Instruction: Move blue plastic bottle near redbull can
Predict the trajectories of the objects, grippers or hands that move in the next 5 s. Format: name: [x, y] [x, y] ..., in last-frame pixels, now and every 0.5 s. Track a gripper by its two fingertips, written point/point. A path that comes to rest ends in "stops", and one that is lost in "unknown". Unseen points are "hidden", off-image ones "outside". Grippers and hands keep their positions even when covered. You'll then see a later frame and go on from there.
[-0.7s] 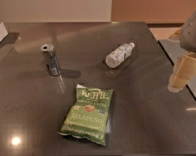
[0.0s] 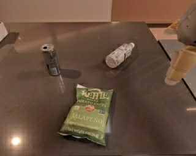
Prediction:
clear plastic bottle with blue-white label: [120, 55] [120, 55] [120, 55] [120, 55] [120, 55] [120, 55] [119, 57] [117, 55] [110, 56] [101, 59] [92, 63]
robot gripper: [164, 32]/[170, 83] [147, 30]/[158, 74] [130, 27]/[146, 64] [121, 32]/[139, 62] [117, 36]/[136, 63] [116, 42]/[134, 64] [119, 51]/[129, 62] [118, 50]/[127, 60] [112, 50]/[121, 60] [103, 53]/[113, 63] [95, 57]/[104, 68]

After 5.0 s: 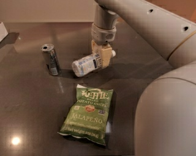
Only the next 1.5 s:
clear plastic bottle with blue-white label: [92, 63] [86, 65] [82, 65] [78, 64]
robot gripper: [95, 57]/[104, 68] [89, 59]/[99, 70] [85, 59]/[94, 70] [82, 58]/[90, 69]

